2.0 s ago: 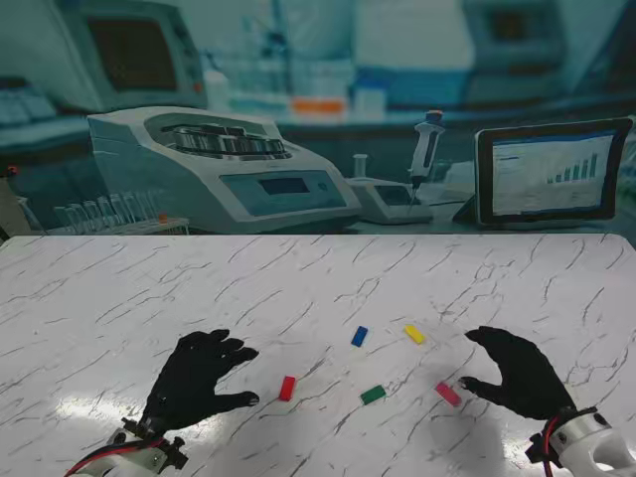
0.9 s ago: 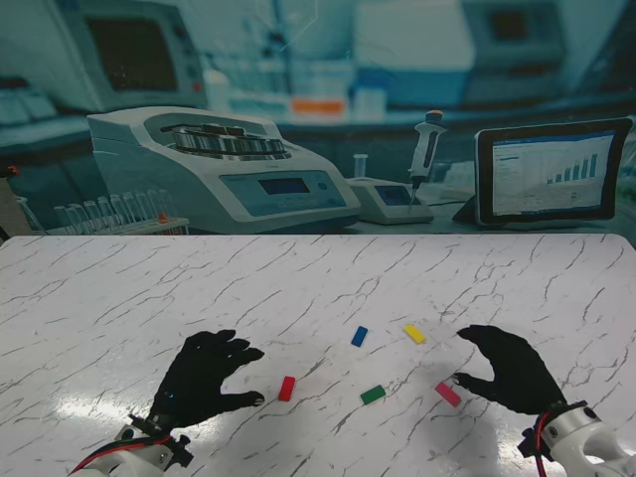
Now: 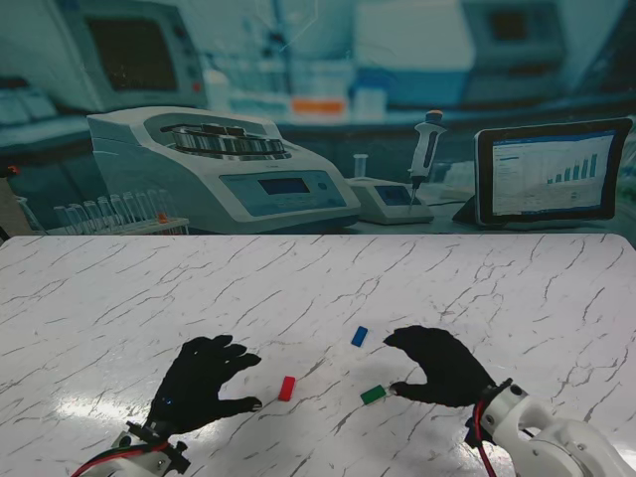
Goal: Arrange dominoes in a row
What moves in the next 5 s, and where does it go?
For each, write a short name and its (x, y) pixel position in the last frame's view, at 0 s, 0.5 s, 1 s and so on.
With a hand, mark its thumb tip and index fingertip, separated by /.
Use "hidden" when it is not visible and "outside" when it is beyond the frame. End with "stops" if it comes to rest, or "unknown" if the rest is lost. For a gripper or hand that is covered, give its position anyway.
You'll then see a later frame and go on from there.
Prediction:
red domino: (287, 389) (287, 389) (287, 389) (287, 389) (287, 389) (290, 390) (295, 384) (303, 385) stops
left hand: (259, 405)/(259, 360) (253, 410)/(252, 364) (247, 411)/(245, 365) (242, 411)/(240, 365) (240, 411)/(237, 365) (238, 409)/(234, 364) (238, 409)/(234, 365) (237, 409)/(233, 367) stops
right hand: (391, 390)/(386, 341) (350, 401)/(333, 361) (318, 397)/(292, 367) (303, 396)/(275, 373) (301, 394)/(277, 381) (300, 391)/(280, 384) (303, 385)/(286, 379) (308, 386)/(296, 380) (309, 386)/(299, 381) (309, 386)/(299, 380) (307, 385)/(297, 376)

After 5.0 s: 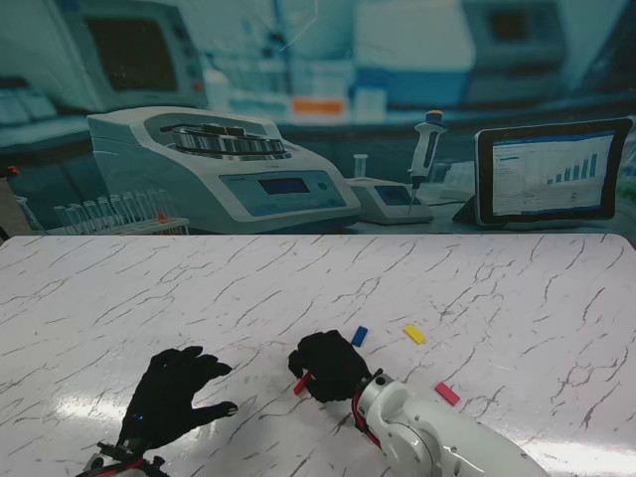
red domino: (303, 383) (302, 384) (302, 384) (302, 383) (305, 378) (314, 375) (324, 376) (326, 385) (320, 401) (315, 417) (309, 428)
right hand: (307, 385)/(297, 376) (302, 392)/(287, 376) (303, 390)/(293, 382) (305, 388)/(295, 381) (307, 383)/(298, 376) (317, 379)/(310, 371) (328, 381)/(323, 371) (328, 390)/(323, 380) (322, 406)/(317, 395) (317, 422)/(312, 410) (311, 432)/(307, 418)

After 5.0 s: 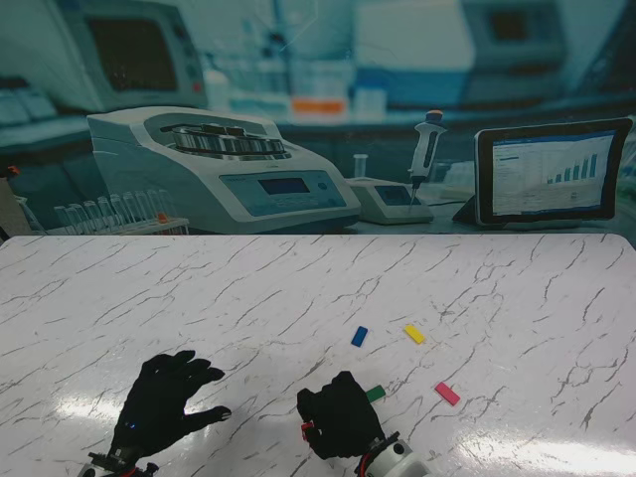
right hand: (310, 433)/(306, 418) (309, 434)/(305, 418) (308, 436)/(304, 418) (310, 433)/(307, 411) (320, 421)/(321, 385) (347, 408)/(340, 364) (369, 402)/(355, 362) (377, 400)/(359, 366) (379, 401)/(360, 373) (378, 401)/(362, 383) (378, 401)/(365, 387)

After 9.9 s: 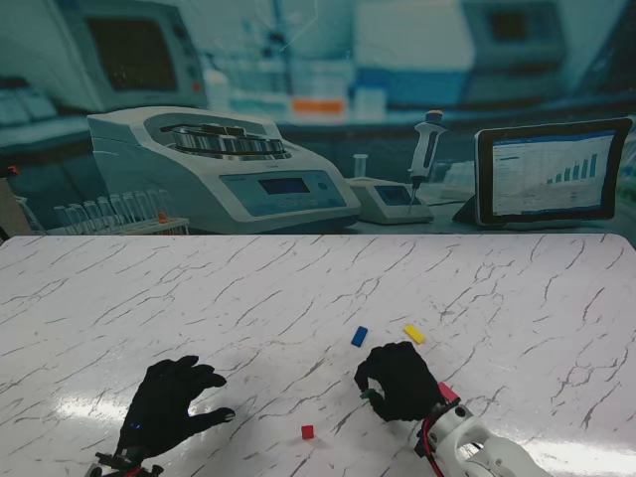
green domino: (370, 394) (364, 389) (354, 390) (335, 393) (319, 399) (316, 401) stops
right hand: (373, 397)/(364, 389) (367, 393)/(360, 383) (358, 396)/(352, 384) (339, 398)/(332, 387) (324, 404)/(317, 393) (321, 405)/(314, 393) (319, 406)/(312, 394) (318, 407)/(312, 394) (320, 410)/(313, 394) (339, 405)/(333, 384) (380, 390)/(379, 362)

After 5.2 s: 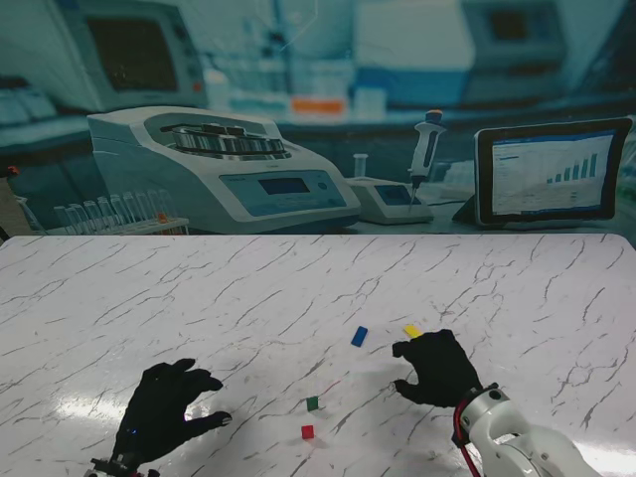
right hand: (396, 385)/(396, 354) (419, 392)/(419, 362) (443, 400)/(444, 370) (447, 405)/(447, 376) (446, 405)/(445, 380) (444, 401)/(441, 383) (443, 398)/(438, 383) stops

